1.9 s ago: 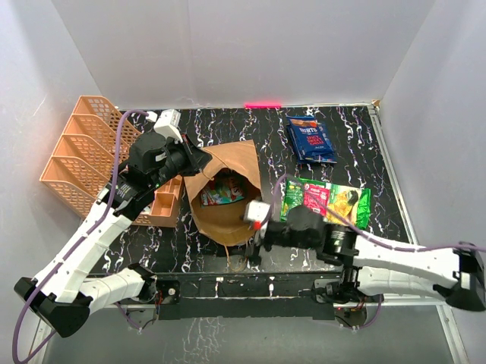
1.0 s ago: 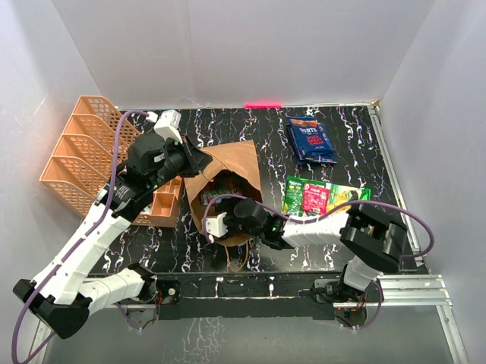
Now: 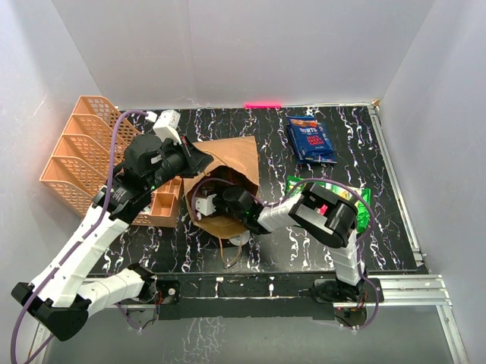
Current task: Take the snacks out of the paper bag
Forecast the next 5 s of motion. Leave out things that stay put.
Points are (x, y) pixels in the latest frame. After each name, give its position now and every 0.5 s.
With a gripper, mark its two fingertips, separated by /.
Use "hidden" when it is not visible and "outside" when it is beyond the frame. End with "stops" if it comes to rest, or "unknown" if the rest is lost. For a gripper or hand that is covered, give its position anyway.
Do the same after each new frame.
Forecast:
teal Fox's candy packet: hidden (207, 202) (220, 214) (245, 179) hidden (321, 202) (318, 204) (319, 205) (314, 204) stops
robot's right gripper: (215, 190)/(215, 187) (212, 201)/(213, 197) (227, 220)/(227, 215) (265, 166)/(269, 162) (304, 162)/(308, 162) (324, 177)/(327, 177) (321, 182)/(324, 182) (313, 186)/(317, 186) (298, 187)/(311, 188) (292, 177)/(318, 179) (253, 189)/(271, 171)

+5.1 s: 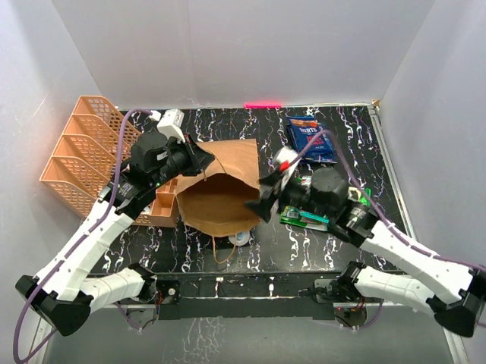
brown paper bag: (219, 187) (219, 187) (219, 187) (223, 187) (226, 185) (231, 181) (229, 183) (224, 181) (225, 184) stops
small blue M&M's packet: hidden hidden hidden hidden hidden hidden hidden hidden (218, 215) (275, 161) (335, 173)
robot's left gripper: (213, 156)/(214, 156) (214, 156)/(215, 156) (216, 156)/(217, 156) (220, 159)/(221, 159) (225, 163)/(225, 163) (227, 167)/(228, 168) (223, 166)/(224, 166) (219, 160)/(220, 160) stops
robot's right gripper: (243, 203)/(257, 181) (213, 238)/(216, 209) (219, 201)/(223, 182) (231, 191)/(234, 173) (229, 180)/(234, 161) (229, 163)/(232, 150) (232, 162)/(233, 159) (226, 181)/(227, 178) (223, 208)/(224, 203) (275, 160)/(280, 158) (343, 172)/(347, 173)

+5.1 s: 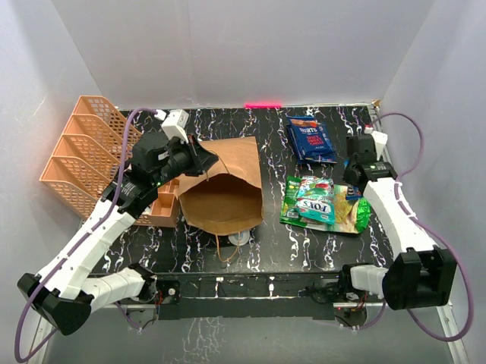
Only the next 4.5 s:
brown paper bag: (221, 185) (219, 185) (219, 185) (225, 184) (237, 174) (241, 157) (229, 146) (218, 144) (214, 143) (212, 143)
small blue M&M's packet: (352, 182) (346, 196) (340, 200) stops
robot's left gripper: (217, 157)/(218, 157) (215, 156)/(216, 156) (216, 156)/(217, 156) (221, 140)/(222, 140) (231, 113)/(232, 112) (222, 89)/(223, 88) (196, 101)/(198, 98) (164, 109)/(180, 93) (133, 99)/(161, 85) (106, 95)/(149, 103)
robot's right gripper: (353, 178)/(357, 179) (340, 198)/(344, 200) (335, 196)/(343, 199) (333, 193)/(356, 204) (333, 163)/(360, 173) (331, 158)/(359, 165) (324, 142)/(351, 147) (321, 122)/(351, 120) (330, 115)/(365, 109) (353, 104)/(394, 94)

